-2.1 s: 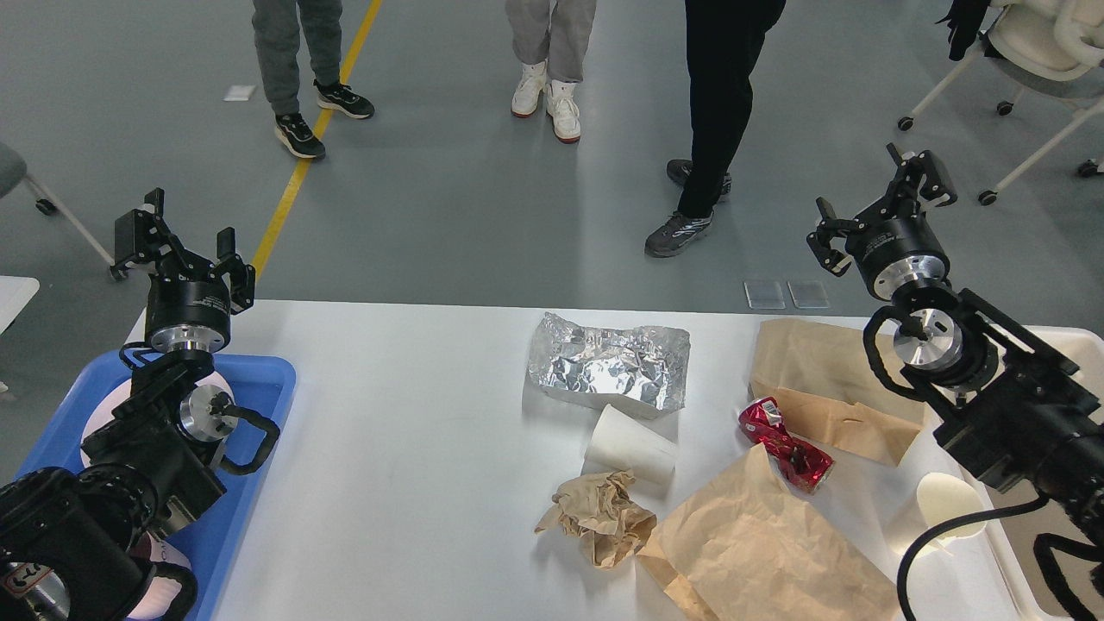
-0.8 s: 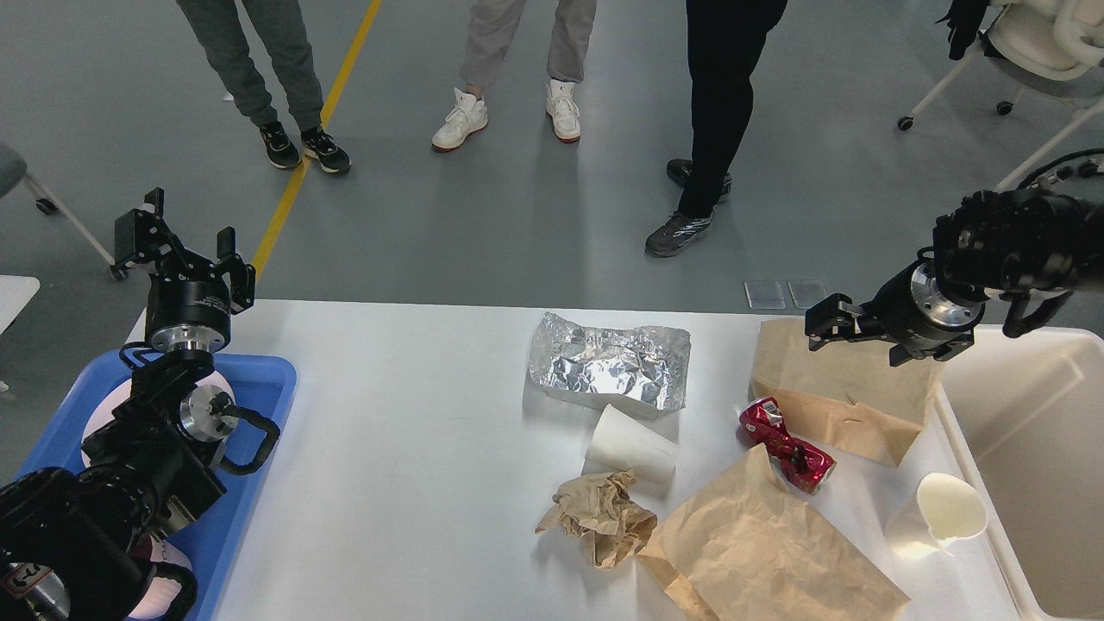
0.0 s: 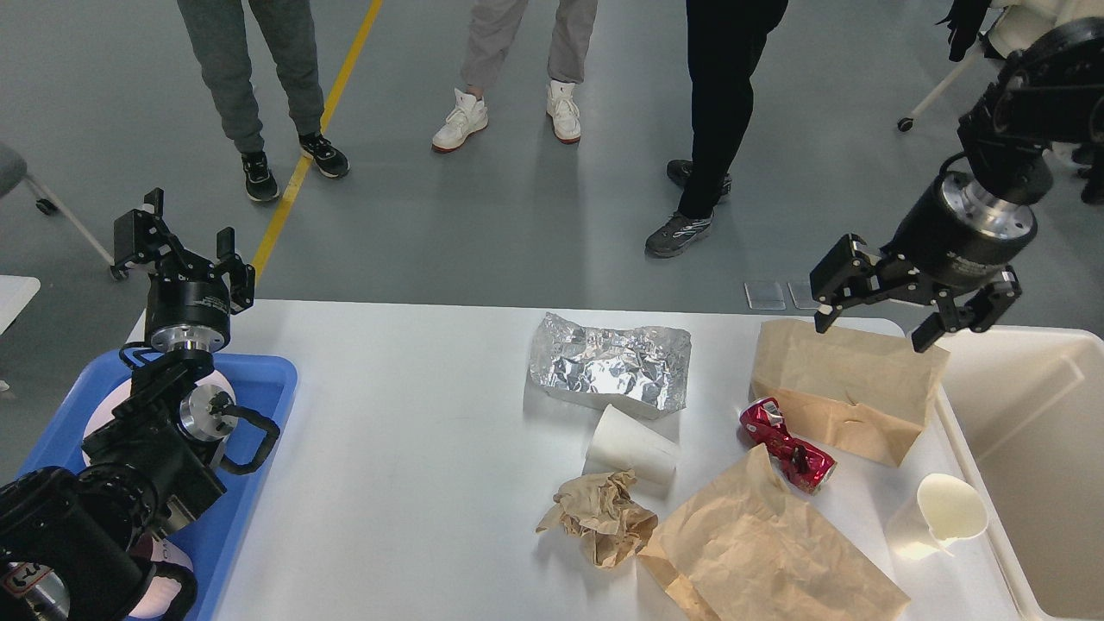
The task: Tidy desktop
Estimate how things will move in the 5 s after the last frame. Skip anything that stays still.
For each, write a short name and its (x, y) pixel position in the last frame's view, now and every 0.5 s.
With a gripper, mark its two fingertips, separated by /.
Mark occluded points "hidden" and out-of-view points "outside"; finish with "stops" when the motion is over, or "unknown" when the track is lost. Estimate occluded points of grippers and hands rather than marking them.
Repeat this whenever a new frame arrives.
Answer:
white paper cup: (935, 516) (935, 516) (936, 516) (959, 526) (994, 469) (1001, 325) (1017, 241) (1089, 366) (997, 500) (983, 483) (983, 483)
robot's right gripper: (829, 345)/(918, 362) (882, 455)/(962, 481) (889, 487)/(930, 501) (932, 519)/(932, 519) (969, 476)/(969, 476) (975, 280)/(975, 280) (984, 200)/(984, 200) (1070, 342)/outside (1070, 402)/outside (938, 246)/(1016, 272) (829, 205)/(919, 216)

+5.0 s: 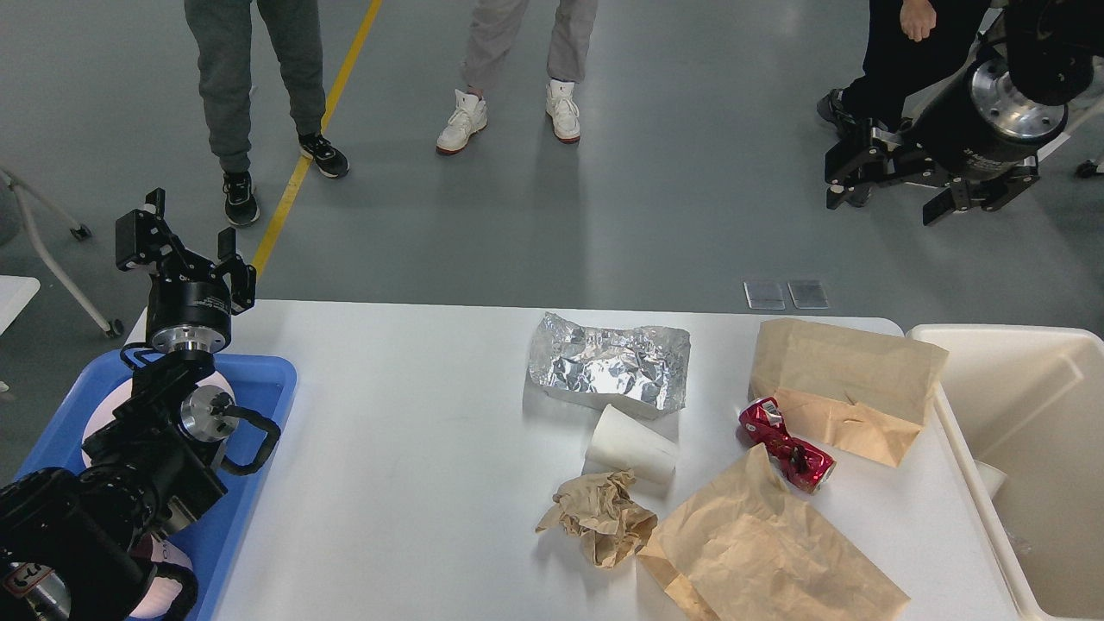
folded brown paper bag: (847, 388) (847, 388) (847, 388) (845, 389) (850, 392) (882, 332) (891, 220) (970, 188) (1083, 324) (1078, 476) (1047, 564)
robot's right gripper: (829, 205)/(919, 216) (866, 309)/(947, 322) (900, 370)/(975, 388) (891, 407)/(950, 428) (903, 419)/(903, 419) (937, 361)/(937, 361) (939, 197)/(939, 197) (984, 131)/(984, 131) outside outside (1022, 365)/(1093, 406)

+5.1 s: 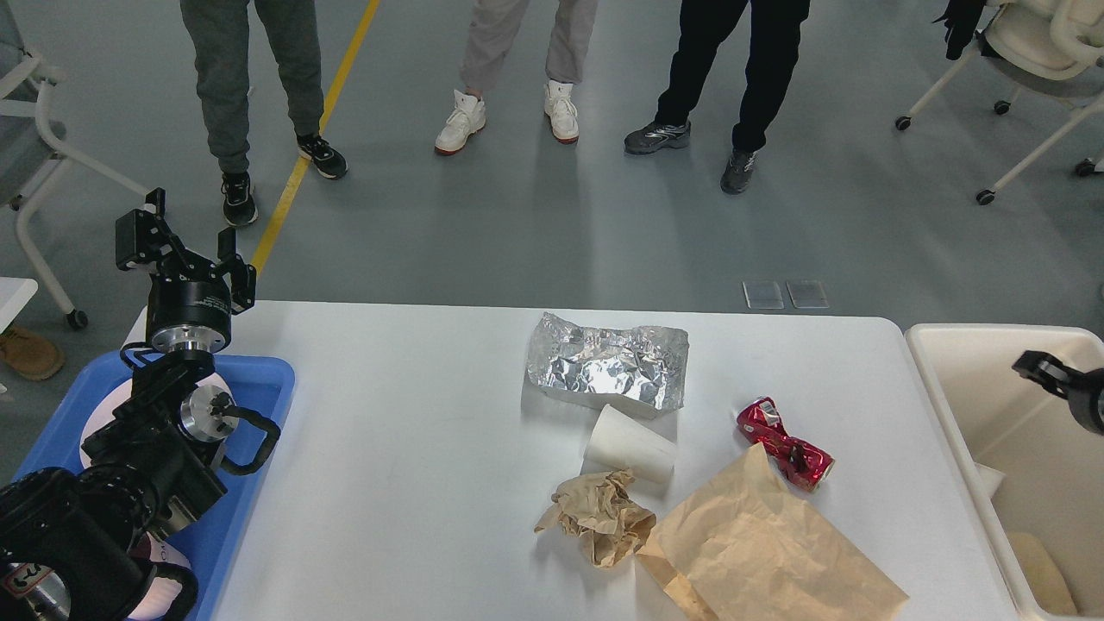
large brown paper bag: (766, 555) (766, 555) (766, 555) (766, 555) (762, 559) (758, 562) (758, 566) (775, 541) (793, 517) (808, 370) (881, 295)
robot's right gripper: (986, 328)/(1054, 367) (736, 289)/(806, 311) (678, 355)/(765, 370) (685, 417)/(734, 439) (707, 458)/(766, 485) (696, 467)/(757, 492) (714, 511)/(733, 518) (747, 541)/(747, 541) (794, 445)/(794, 445) (819, 254)/(819, 254) (898, 197)/(898, 197)

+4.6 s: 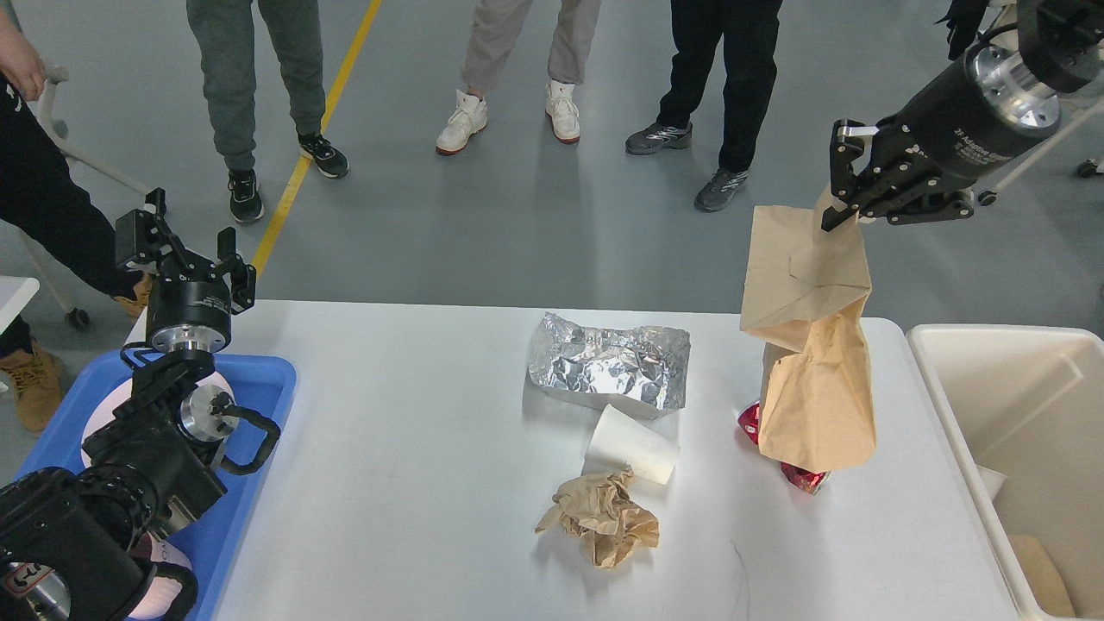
large brown paper bag: (811, 336) (894, 287) (1063, 381) (1053, 534) (1035, 555) stops
robot's right gripper: (825, 226)/(825, 226) (938, 201)/(938, 201) outside outside (971, 290)/(1040, 329) (799, 248)/(873, 275) (759, 267)/(841, 290) (811, 372)/(887, 362) (800, 461)/(859, 428) (775, 450)/(825, 421) (784, 447)/(798, 439)

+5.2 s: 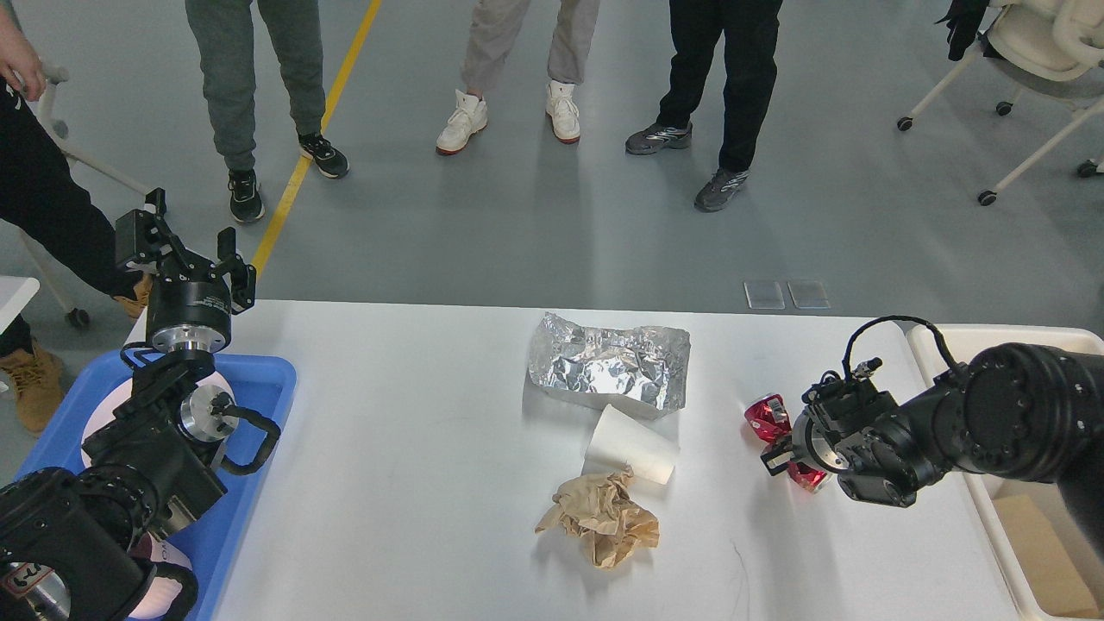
crushed red can: (788, 442) (796, 351) (803, 260) (893, 201) (1044, 293) (1060, 438) (985, 488) hidden hidden hidden hidden
robot's right gripper: (790, 439)/(793, 438) (785, 399)/(785, 399) (801, 251)/(801, 251) (850, 181)/(850, 181) (1100, 301)/outside outside (974, 310)/(1047, 344) (788, 311)/(869, 322) (723, 279)/(808, 292) (702, 337)/(770, 348) (642, 363)/(706, 368)

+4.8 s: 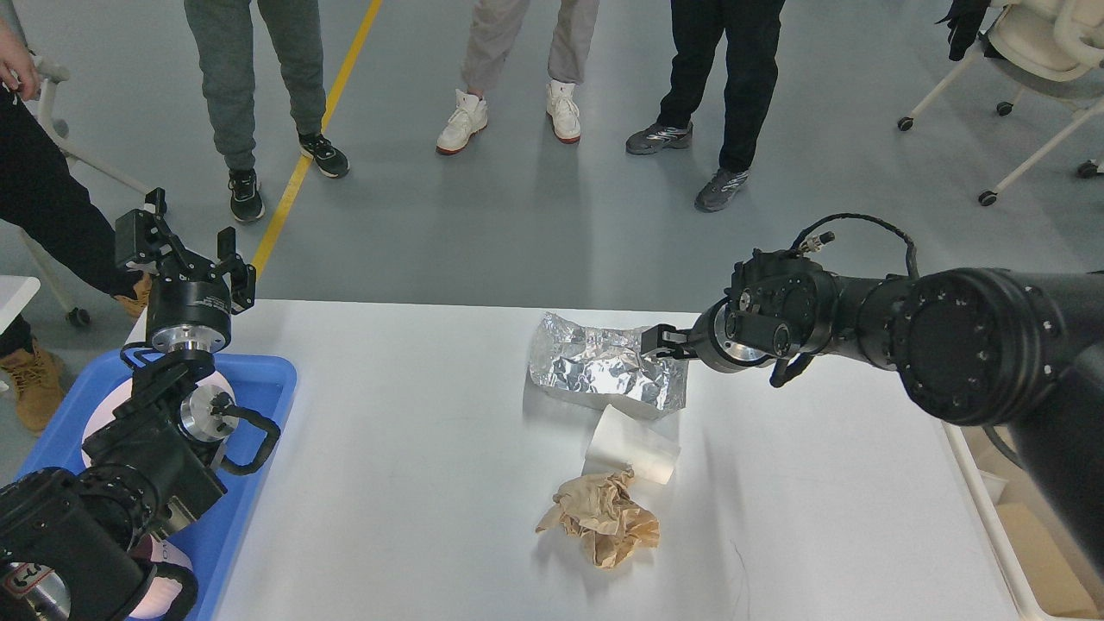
silver foil bag: (609, 364) (609, 364) (609, 364) (617, 362) (634, 354) (668, 286) (735, 189) (912, 188) (1068, 341) (1039, 452) (1021, 519)
robot's right gripper: (655, 354)/(720, 360) (649, 373)/(710, 380) (680, 372)/(721, 379) (693, 390)/(704, 392) (700, 383)/(700, 383) (740, 307)/(740, 307) (800, 188)/(800, 188) (1005, 243)/(1005, 243) outside outside (988, 328)/(1055, 373)

